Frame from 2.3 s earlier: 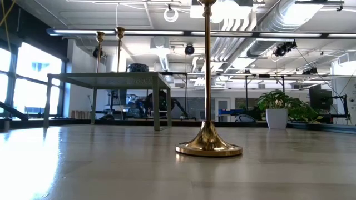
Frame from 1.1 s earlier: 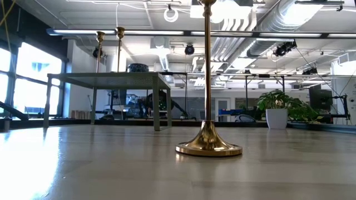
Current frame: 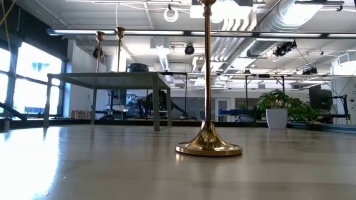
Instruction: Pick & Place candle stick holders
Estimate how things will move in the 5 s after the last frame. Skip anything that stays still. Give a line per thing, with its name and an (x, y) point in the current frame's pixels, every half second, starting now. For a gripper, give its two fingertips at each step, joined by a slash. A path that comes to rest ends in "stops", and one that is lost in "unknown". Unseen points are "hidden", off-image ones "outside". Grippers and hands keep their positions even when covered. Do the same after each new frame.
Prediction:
robot's right gripper: outside outside outside outside outside outside outside outside outside outside (159, 2)/(161, 18)

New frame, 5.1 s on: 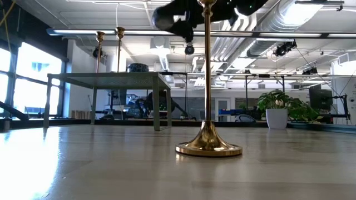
small dark round candle jar: (163, 19) (158, 43) (158, 62) (160, 71) (160, 72) (160, 72) (160, 74) (160, 76) stops
robot's right gripper: (158, 9)/(160, 24) (155, 36)/(159, 48) (149, 58)/(155, 66) (154, 69)/(161, 74) (153, 68)/(161, 73) (153, 68)/(161, 73) (150, 58)/(158, 66) (148, 24)/(152, 36) outside/(172, 8) outside outside

